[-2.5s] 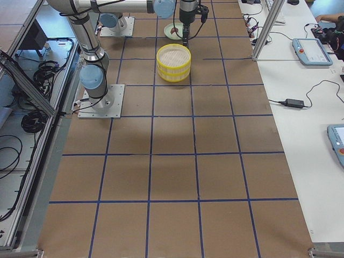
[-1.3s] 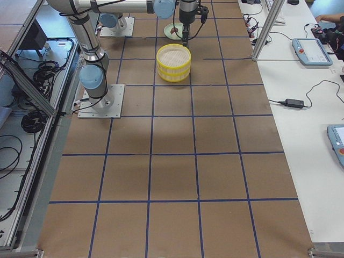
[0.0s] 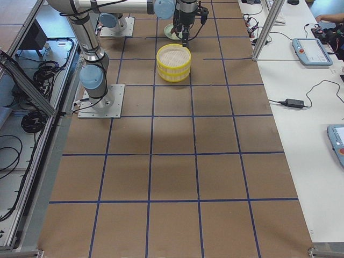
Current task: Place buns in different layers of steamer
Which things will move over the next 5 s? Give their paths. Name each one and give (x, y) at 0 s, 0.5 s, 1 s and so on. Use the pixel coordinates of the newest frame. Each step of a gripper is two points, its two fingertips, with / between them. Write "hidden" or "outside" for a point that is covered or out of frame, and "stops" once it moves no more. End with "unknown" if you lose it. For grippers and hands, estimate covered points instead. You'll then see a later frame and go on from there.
robot's left gripper: (172, 28)/(175, 35) (173, 30)/(175, 35) (174, 33)/(174, 34) (176, 31)/(176, 31) (176, 28)/(177, 30) (174, 27)/(177, 34) (174, 29)/(176, 35) (173, 33)/(174, 35) (177, 31)/(177, 31) (178, 22)/(179, 22) (175, 27)/(175, 27)
robot's right gripper: (186, 35)/(184, 46) (185, 35)/(184, 46) (186, 35)/(184, 46) (184, 37)/(183, 48) (178, 54)/(178, 64) (174, 61)/(174, 71) (172, 65)/(172, 72) (172, 69)/(172, 69) (173, 65)/(173, 66) (174, 76)/(174, 77) (173, 78)/(173, 79)

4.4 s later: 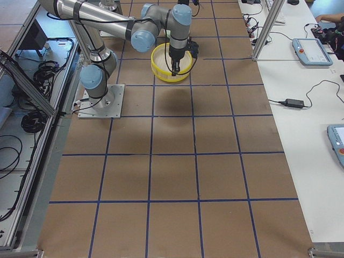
robot's left gripper: (178, 24)/(179, 24) (176, 25)/(176, 25) (174, 37)/(174, 37) (175, 50)/(175, 50) (172, 49)/(175, 53) (180, 34)/(182, 41) (181, 21)/(183, 28) (174, 21)/(178, 27) (170, 23)/(176, 29) (168, 23)/(174, 30) (168, 25)/(174, 31)
robot's right gripper: (174, 73)/(174, 74) (173, 78)/(173, 79) (173, 78)/(173, 79) (172, 78)/(173, 79) (172, 78)/(172, 79) (171, 75)/(171, 76) (175, 66)/(175, 67) (176, 62)/(176, 63) (175, 66)/(175, 67) stops

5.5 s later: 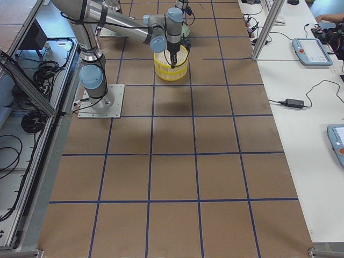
robot's left gripper: (169, 27)/(172, 32) (172, 28)/(173, 28) (179, 23)/(179, 23) (181, 25)/(181, 25) (179, 33)/(180, 33) (175, 43)/(177, 44) (178, 35)/(183, 40) (189, 13)/(192, 19) outside outside outside
robot's right gripper: (172, 68)/(172, 68) (177, 60)/(178, 66) (184, 37)/(184, 48) (184, 36)/(184, 47) (183, 37)/(184, 48) (183, 37)/(183, 48) (183, 37)/(183, 47) (185, 33)/(185, 44) stops

